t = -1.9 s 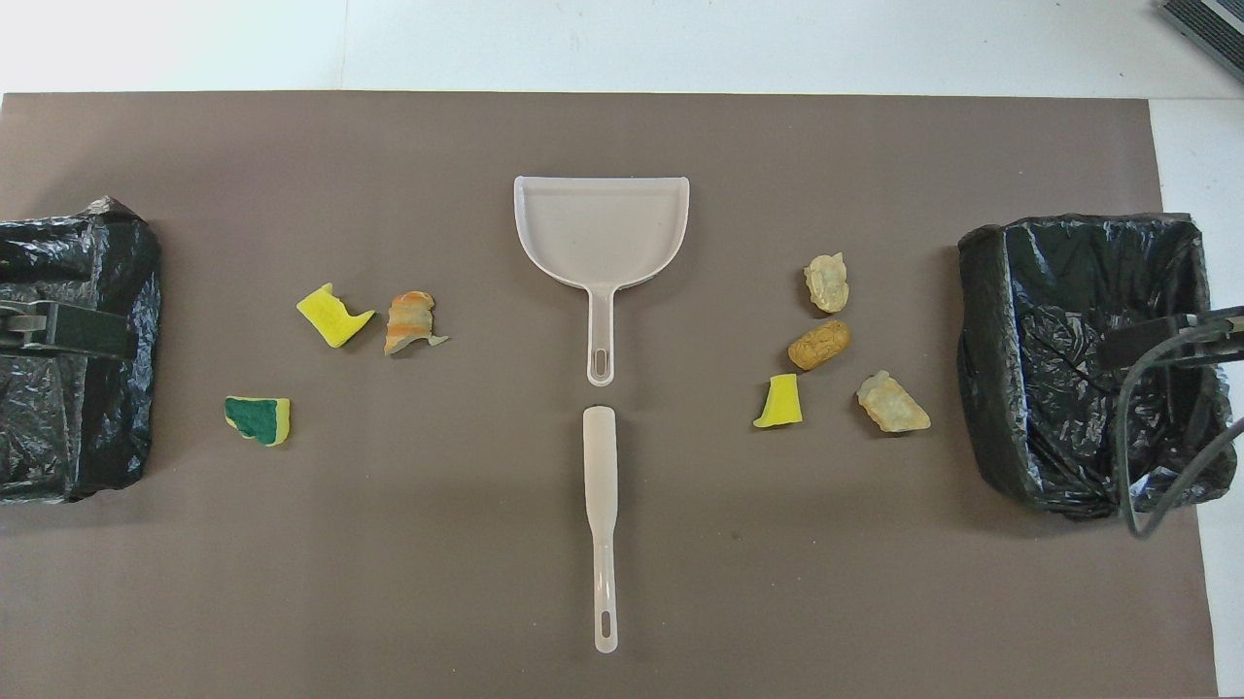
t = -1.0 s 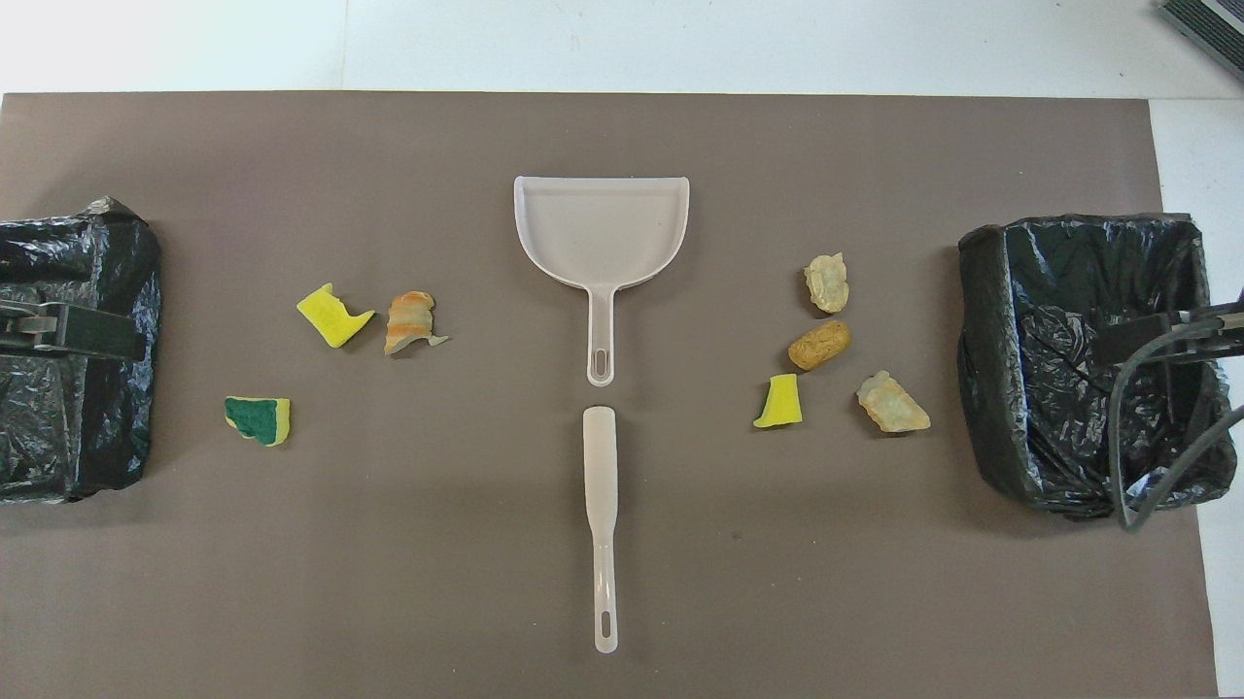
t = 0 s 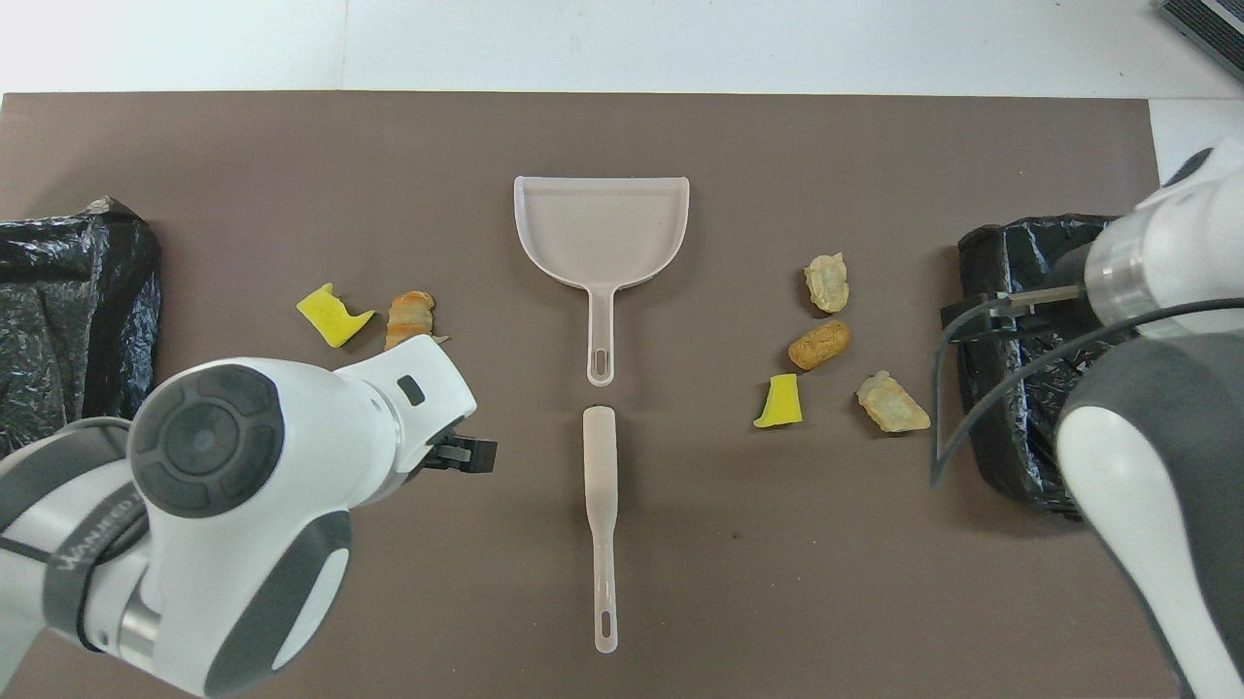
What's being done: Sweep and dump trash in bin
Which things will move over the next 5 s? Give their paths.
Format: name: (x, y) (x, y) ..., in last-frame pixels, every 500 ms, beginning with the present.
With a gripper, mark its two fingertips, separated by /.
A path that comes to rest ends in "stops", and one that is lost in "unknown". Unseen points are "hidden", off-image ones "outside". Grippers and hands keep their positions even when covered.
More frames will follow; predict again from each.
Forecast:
beige dustpan: (603, 249) (603, 249) (603, 249) (603, 249) (603, 249) (603, 249) (599, 245) (601, 258) (604, 293) (577, 333) (555, 354)
beige hand brush: (601, 524) (601, 524) (601, 524) (601, 524) (599, 521) (512, 506) (375, 459) (234, 440) (193, 453) (240, 415) (286, 377)
green and yellow sponge piece: hidden (259, 419) (259, 419) (259, 419) (259, 419) (259, 419) (259, 419) (259, 419) (259, 419) (294, 389) (327, 361)
robot's left gripper: (469, 446)/(382, 431) (601, 525)/(524, 513) (649, 577)/(576, 563) (629, 565)/(584, 558) (593, 550)/(573, 548) (502, 546)/(480, 547) (376, 484)/(352, 488) (241, 462)/(217, 470) (224, 497)/(200, 507) (274, 444)/(251, 450) (319, 395)/(297, 398)
robot's right gripper: (1053, 320)/(953, 329) (865, 298)/(778, 303) (744, 298)/(664, 302) (668, 329)/(593, 334) (649, 337)/(577, 343) (634, 340)/(584, 345) (633, 335)/(610, 339) (689, 330)/(669, 345) (744, 358)/(737, 382) (692, 363)/(687, 386) (670, 373)/(664, 397)

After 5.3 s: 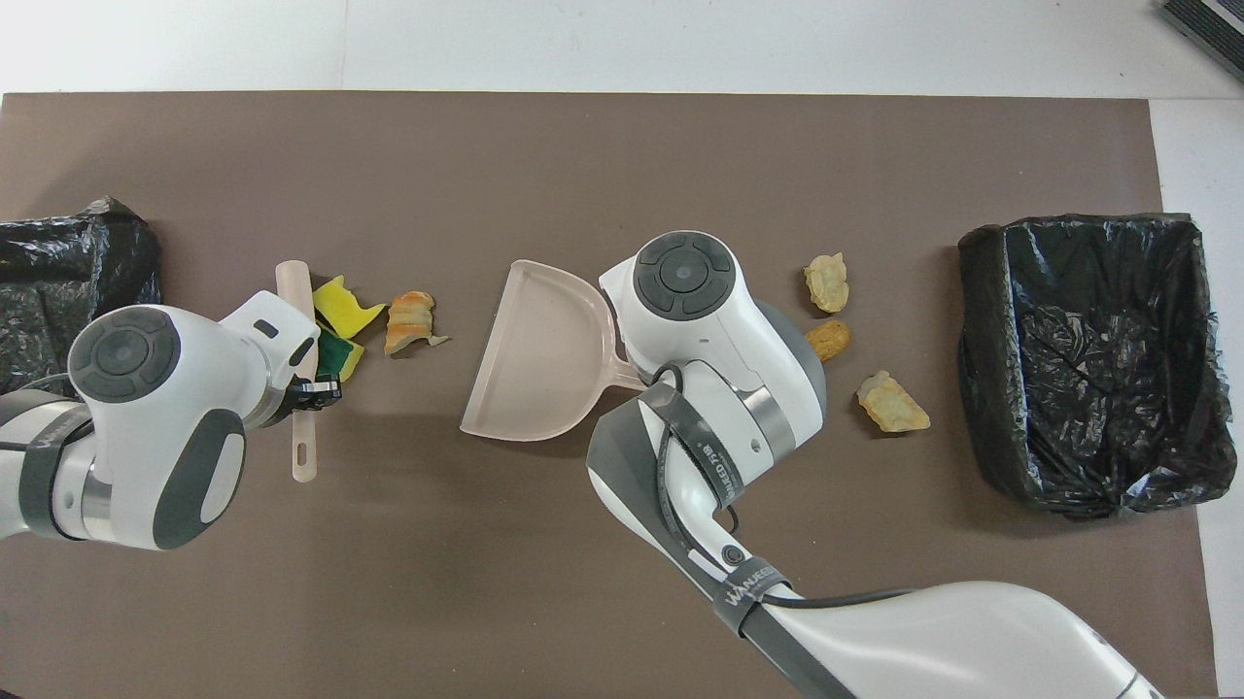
beige dustpan: (552, 355) (554, 351) (556, 351) (582, 315) (699, 227) (854, 199) (1038, 227) (1169, 294) (1202, 340) (1220, 371) (1242, 362)
beige hand brush: (297, 369) (448, 395) (489, 403) (428, 360) (417, 332) (466, 387) (517, 487) (538, 558) stops
notched yellow sponge piece: (346, 307) (490, 290) (542, 280) (565, 241) (692, 149) (844, 119) (1025, 148) (1150, 225) (1140, 278) (1084, 303) (1095, 303)
orange striped bread piece: (410, 322) (535, 340) (585, 349) (606, 315) (722, 234) (871, 210) (1059, 236) (1199, 295) (1182, 331) (1093, 347) (1054, 344)
green and yellow sponge piece: (336, 353) (493, 356) (548, 356) (560, 322) (669, 235) (818, 208) (1007, 237) (1154, 308) (1154, 358) (1090, 389) (1087, 390)
robot's left gripper: (367, 398)/(347, 398) (481, 431)/(461, 428) (511, 440)/(490, 437) (403, 387)/(380, 385) (414, 359)/(394, 356) (501, 443)/(479, 444) (548, 568)/(527, 570) (555, 598)/(534, 600) (552, 597)/(531, 599) (555, 583)/(516, 589) (524, 492)/(445, 512)
robot's right gripper: (671, 373)/(664, 396) (672, 373)/(665, 396) (673, 372)/(666, 395) (690, 355)/(680, 377) (820, 282)/(804, 304) (1053, 268)/(1037, 291) outside outside outside outside outside

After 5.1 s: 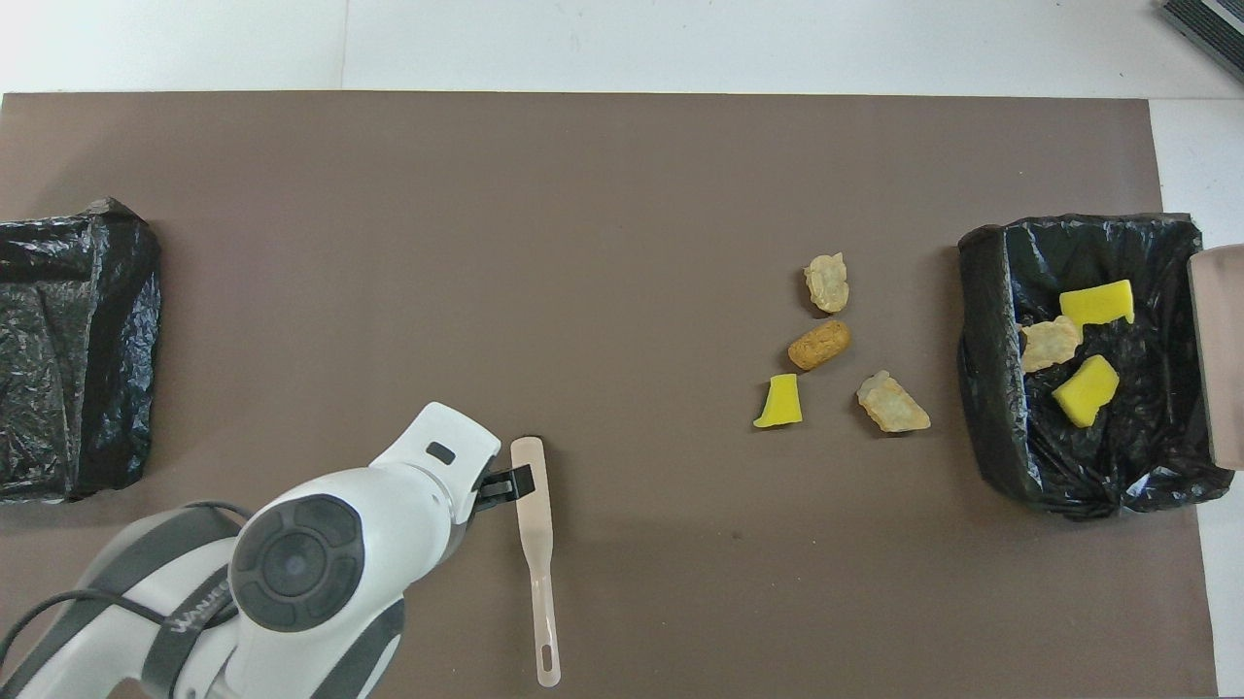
beige dustpan: (1242, 361) (1148, 292) (957, 225) (855, 206) (854, 206) (843, 201) (793, 179) (693, 200) (589, 235) (565, 246) (568, 245)
robot's left gripper: (513, 481)/(433, 501) (393, 410)/(303, 420) (238, 383)/(139, 377) (171, 367)/(64, 358) stops
robot's right gripper: outside outside (1042, 284)/(1021, 311) (1042, 284)/(1021, 311) (1005, 291)/(982, 316) (927, 280)/(904, 302) (886, 282)/(861, 298) (713, 317)/(686, 322) (591, 346)/(565, 347) (583, 338)/(559, 338) (608, 339)/(536, 341)

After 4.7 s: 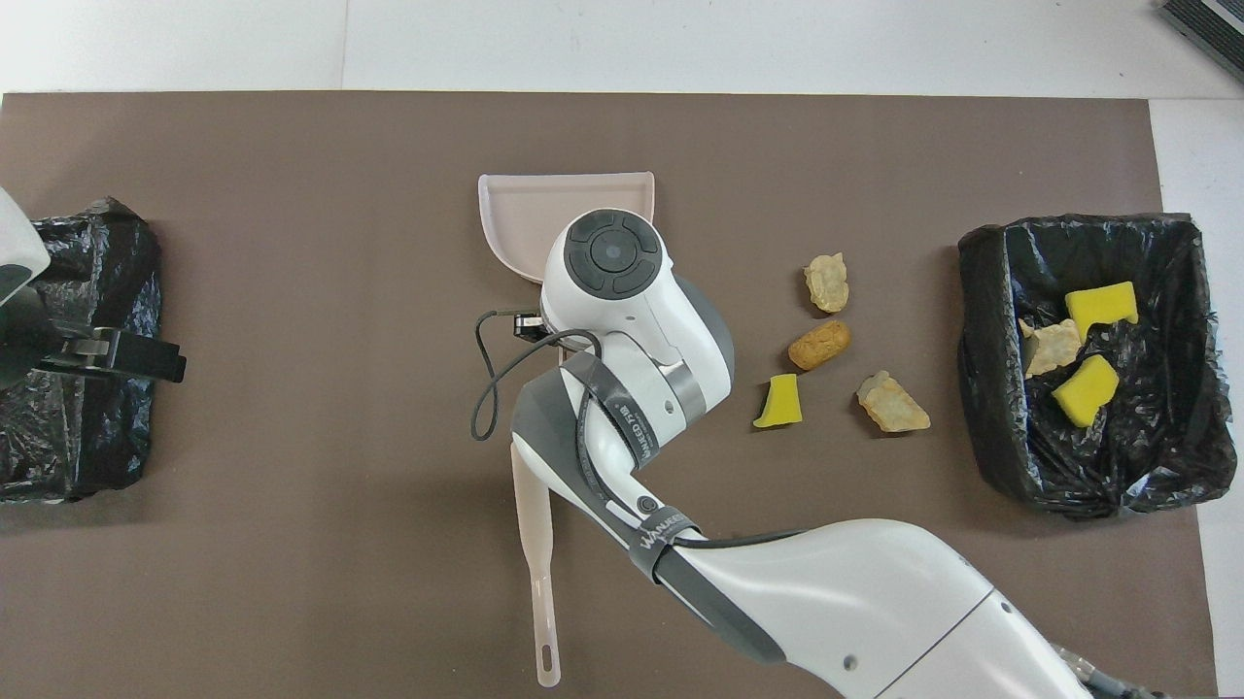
beige hand brush: (535, 557) (535, 557) (535, 557) (535, 557) (535, 557) (535, 557) (573, 541) (718, 508) (837, 476) (941, 445) (880, 443)
tan angular food piece: (892, 404) (892, 404) (892, 404) (892, 404) (892, 404) (892, 404) (892, 404) (892, 404) (892, 404) (892, 404) (837, 402)
robot's left gripper: (172, 367)/(66, 358) (181, 369)/(76, 359) (227, 356)/(126, 341) (360, 296)/(269, 278) (511, 273)/(433, 259) (566, 292)/(490, 284) (584, 302)/(511, 302) (610, 329)/(548, 330) (596, 337)/(556, 339) (579, 332)/(555, 333) (516, 324)/(491, 318)
robot's right gripper: (585, 337)/(554, 337) (627, 362)/(546, 363) (600, 509)/(518, 526) (590, 591)/(519, 615) (590, 618)/(520, 642) (561, 614)/(534, 623) (581, 595)/(559, 600) (760, 576)/(735, 578) (958, 483)/(933, 485) (974, 500)/(950, 502) (901, 500)/(879, 502)

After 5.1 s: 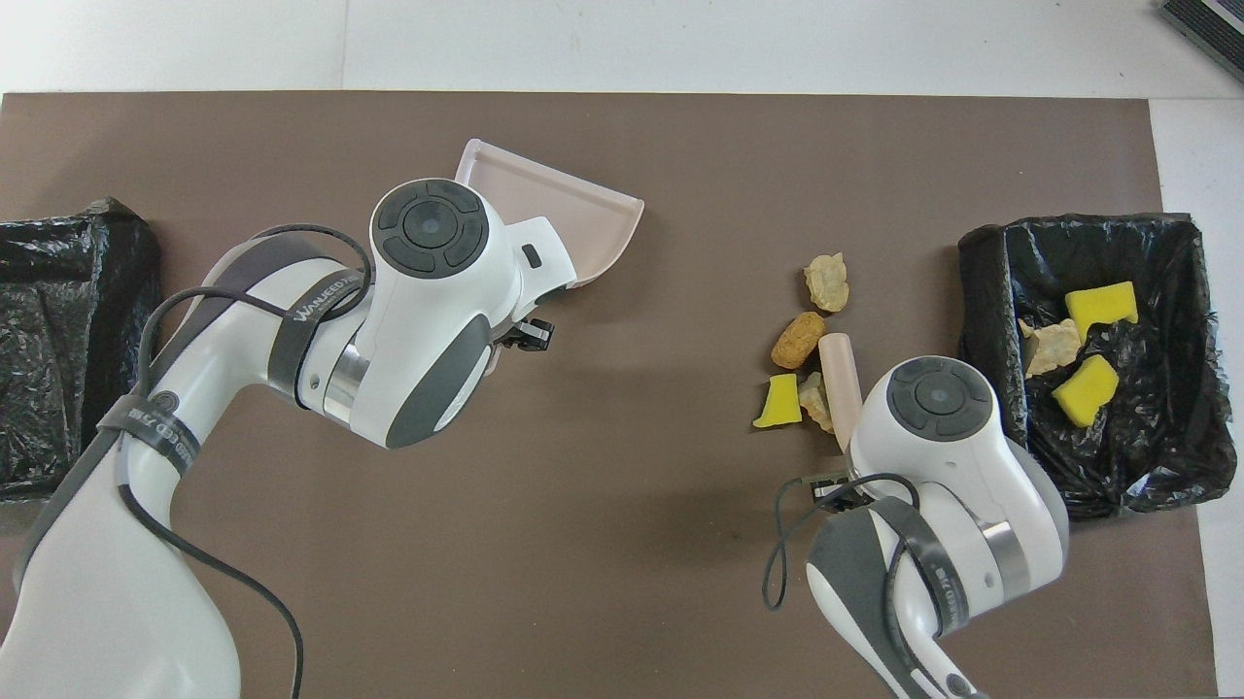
beige dustpan: (544, 231) (550, 262) (567, 354) (556, 373) (561, 432) (577, 427) (579, 425) (585, 417) (583, 398) (579, 367) (583, 371)
beige hand brush: (853, 445) (813, 441) (800, 420) (837, 402) (800, 494) (738, 499) (688, 503) (660, 478) (747, 411) (882, 289) (846, 294)
small yellow sponge wedge: (779, 402) (737, 413) (676, 464) (663, 477) (679, 488) (693, 483) (570, 446) (570, 439) (569, 423) (560, 395) (566, 403)
golden brown nugget: (797, 340) (766, 331) (746, 325) (744, 324) (744, 324) (744, 324) (744, 324) (744, 324) (744, 324) (744, 324) (727, 328)
pale rounded food piece: (826, 282) (826, 282) (826, 282) (826, 282) (826, 282) (826, 282) (826, 282) (826, 282) (826, 282) (826, 282) (799, 298)
tan angular food piece: (818, 402) (772, 404) (714, 416) (707, 417) (707, 417) (691, 409) (643, 400) (608, 393) (608, 375) (595, 344) (593, 350)
robot's left gripper: (507, 335)/(483, 327) (481, 386)/(464, 368) (457, 409)/(449, 385) (433, 424)/(431, 399) (437, 470)/(434, 445) (459, 476)/(453, 452) (467, 469)/(461, 445) (476, 459)/(470, 436) (465, 432)/(456, 409) (472, 440)/(461, 418) (485, 455)/(474, 433)
robot's right gripper: (876, 502)/(855, 504) (794, 505)/(773, 507) (814, 479)/(791, 481) (867, 515)/(842, 519) (835, 572)/(812, 577) (756, 564)/(735, 566) (670, 556)/(649, 556) (716, 528)/(693, 529) (894, 388)/(872, 396) (908, 325)/(888, 334) (831, 380)/(812, 386)

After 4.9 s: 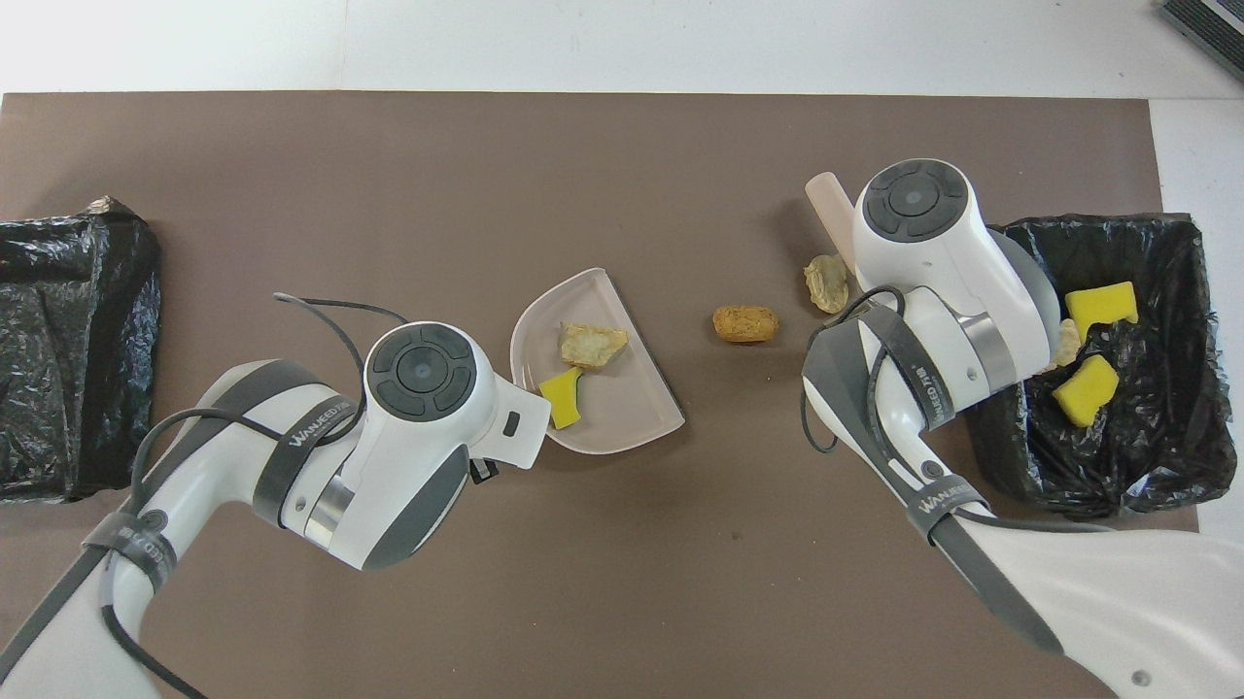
beige dustpan: (579, 367) (599, 389) (601, 389) (607, 377) (603, 366) (570, 345) (463, 305) (346, 263) (273, 253) (62, 341) (4, 386)
beige hand brush: (877, 274) (720, 377) (670, 419) (709, 461) (735, 493) (733, 507) (684, 518) (628, 530) (606, 533) stops
small yellow sponge wedge: (562, 398) (582, 424) (595, 434) (608, 423) (601, 410) (567, 389) (459, 356) (342, 321) (271, 312) hidden hidden
golden brown nugget: (744, 324) (652, 343) (614, 366) (639, 362) (640, 350) (607, 331) (505, 294) (392, 254) (325, 245) (96, 340) (8, 389)
pale rounded food piece: (826, 282) (686, 366) (637, 409) (656, 416) (654, 408) (621, 391) (515, 359) (398, 326) (326, 320) (86, 413) hidden
tan angular food piece: (593, 346) (595, 366) (573, 381) (588, 370) (586, 358) (553, 339) (447, 299) (331, 257) (262, 246) (56, 327) hidden
robot's left gripper: (485, 455)/(474, 433) (492, 464)/(481, 442) (498, 454)/(487, 433) (504, 443)/(495, 421) (499, 432)/(489, 411) (453, 404)/(445, 382) (370, 349)/(361, 324) (225, 311)/(218, 284) (42, 338)/(39, 310) outside outside
robot's right gripper: (852, 369)/(832, 376) (739, 435)/(720, 440) (690, 494)/(670, 499) (739, 530)/(715, 533) (762, 554)/(738, 556) (751, 576)/(727, 577) (661, 589)/(638, 588) (608, 603)/(587, 603) (625, 592)/(603, 594) (637, 585)/(599, 590) (696, 487)/(622, 493)

